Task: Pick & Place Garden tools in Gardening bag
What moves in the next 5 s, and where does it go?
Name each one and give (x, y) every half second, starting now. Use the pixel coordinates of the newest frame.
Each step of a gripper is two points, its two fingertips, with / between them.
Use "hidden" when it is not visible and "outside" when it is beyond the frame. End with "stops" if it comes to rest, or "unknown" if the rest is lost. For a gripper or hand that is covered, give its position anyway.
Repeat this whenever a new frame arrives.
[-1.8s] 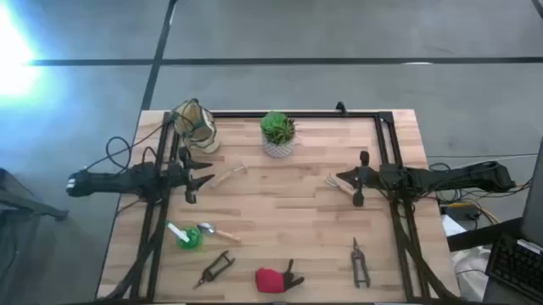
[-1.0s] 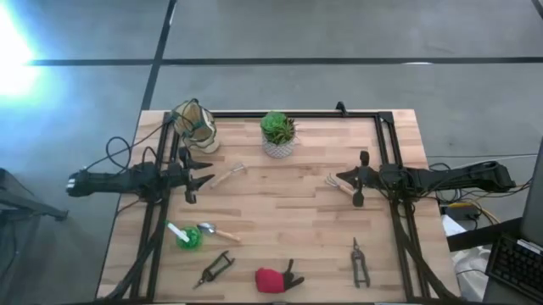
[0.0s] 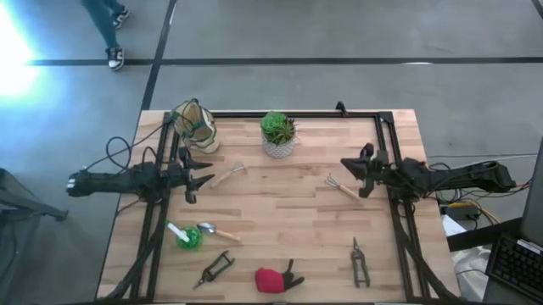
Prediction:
robot's left gripper: (215, 167)/(217, 177) (215, 167)/(217, 177) (212, 162)/(213, 172) (208, 158)/(210, 168) (203, 152)/(205, 162) (204, 144)/(208, 154) (201, 128)/(206, 137) (196, 124)/(204, 132) (190, 126)/(198, 133) (190, 125)/(198, 131) (199, 126)/(205, 132)
robot's right gripper: (341, 159)/(341, 159) (347, 147)/(347, 147) (348, 140)/(348, 140) (311, 146)/(311, 146) (291, 165)/(291, 165) (313, 169)/(313, 169) stops

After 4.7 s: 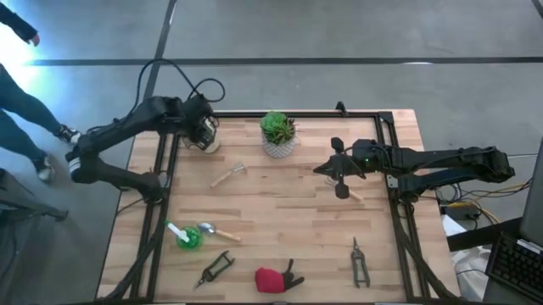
beige gardening bag with green trim: (196, 126) (196, 127) (195, 128) (195, 129) (196, 129) (196, 129) (197, 123) (203, 114) (221, 120) (235, 133) (246, 151)
robot's left gripper: (191, 124)/(199, 130) (200, 128)/(207, 135) (203, 131)/(209, 138) (202, 137)/(207, 144) (205, 144)/(205, 144) (205, 144)/(205, 144) (206, 137)/(206, 137) (212, 120)/(212, 120) (231, 113)/(231, 113) (243, 137)/(243, 137) (258, 161)/(258, 161)

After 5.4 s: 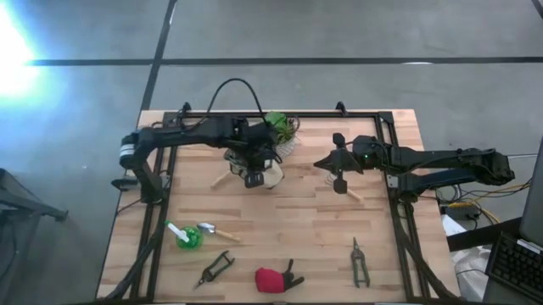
beige gardening bag with green trim: (255, 165) (260, 176) (266, 180) (269, 181) (271, 182) stops
robot's left gripper: (264, 170)/(264, 170) (270, 186)/(270, 186) (279, 196)/(279, 196) (281, 202)/(281, 202) (285, 202)/(285, 202) (283, 201)/(283, 201) (285, 201)/(285, 201) (285, 202)/(285, 202) (285, 199)/(285, 206) (287, 193)/(287, 203) (282, 168)/(282, 177)
robot's right gripper: (314, 165)/(314, 165) (314, 165)/(314, 165) (314, 165)/(314, 165) (313, 165)/(313, 165) (313, 164)/(313, 164) (313, 163)/(313, 163) (315, 156)/(315, 156) stops

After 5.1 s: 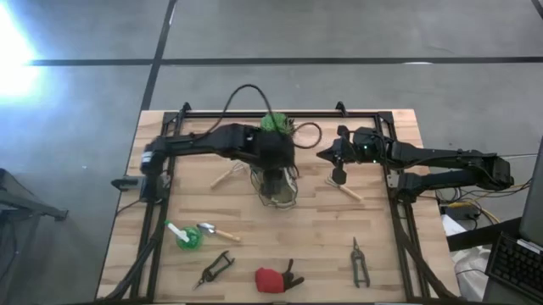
robot's left gripper: (282, 164)/(282, 172) (274, 162)/(274, 163) (254, 162)/(254, 162) (244, 161)/(244, 161) stops
robot's right gripper: (316, 155)/(316, 155) (312, 164)/(312, 164) (303, 175)/(303, 174) (280, 177)/(280, 177) (282, 190)/(282, 190) (282, 191)/(282, 191) (282, 195)/(282, 195) (281, 195)/(281, 195) (279, 177)/(279, 177) (282, 164)/(282, 164) (299, 155)/(299, 155)

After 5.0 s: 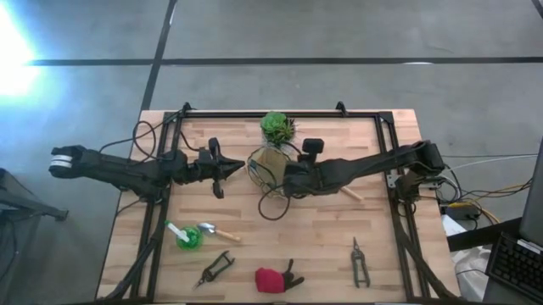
robot's right gripper: (299, 155)/(299, 155) (307, 149)/(307, 149) (302, 185)/(302, 185) (287, 190)/(287, 190) (283, 176)/(283, 176) (276, 170)/(276, 170) (270, 165)/(270, 161) (269, 171)/(269, 162) (267, 170)/(267, 164) stops

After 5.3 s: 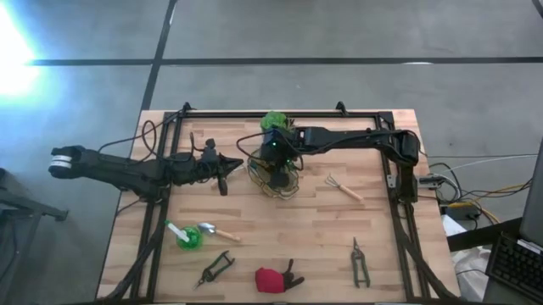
robot's left gripper: (243, 160)/(243, 161) (243, 160)/(243, 161) (243, 161)/(243, 161) (243, 160)/(244, 161) (247, 169)/(247, 169) (250, 169)/(251, 170) (261, 170)/(263, 177) (261, 174)/(263, 180) (260, 166)/(262, 172) (260, 162)/(261, 164) (261, 167)/(261, 167)

